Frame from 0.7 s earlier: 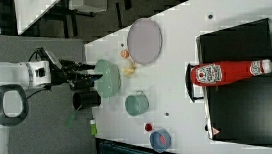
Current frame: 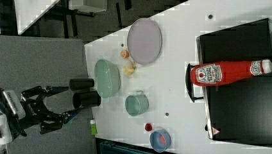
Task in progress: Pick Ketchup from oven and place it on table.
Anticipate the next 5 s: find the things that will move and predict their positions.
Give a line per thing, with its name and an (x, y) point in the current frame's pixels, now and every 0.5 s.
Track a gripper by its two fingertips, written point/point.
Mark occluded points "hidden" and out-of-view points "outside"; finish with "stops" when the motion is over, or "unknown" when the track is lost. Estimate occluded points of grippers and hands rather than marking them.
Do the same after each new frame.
red plush ketchup bottle: (227, 72) (227, 72) (227, 72) (229, 73) (233, 73) (234, 73) (192, 68) (149, 62) (107, 57) (131, 71) (151, 78)
black robot gripper: (69, 88)/(81, 109) (120, 77)/(130, 102) (171, 65)/(179, 94) (196, 62)/(202, 89) (203, 65)/(207, 85) (208, 68)/(210, 81) (170, 67)/(176, 80) (132, 67)/(142, 79) (94, 66)/(108, 79) (121, 78)/(131, 89) (141, 83)/(149, 93)

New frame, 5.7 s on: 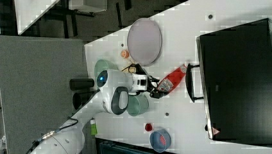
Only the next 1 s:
black robot gripper: (161, 82)/(168, 93) (125, 71)/(134, 84) (88, 61)/(101, 74)

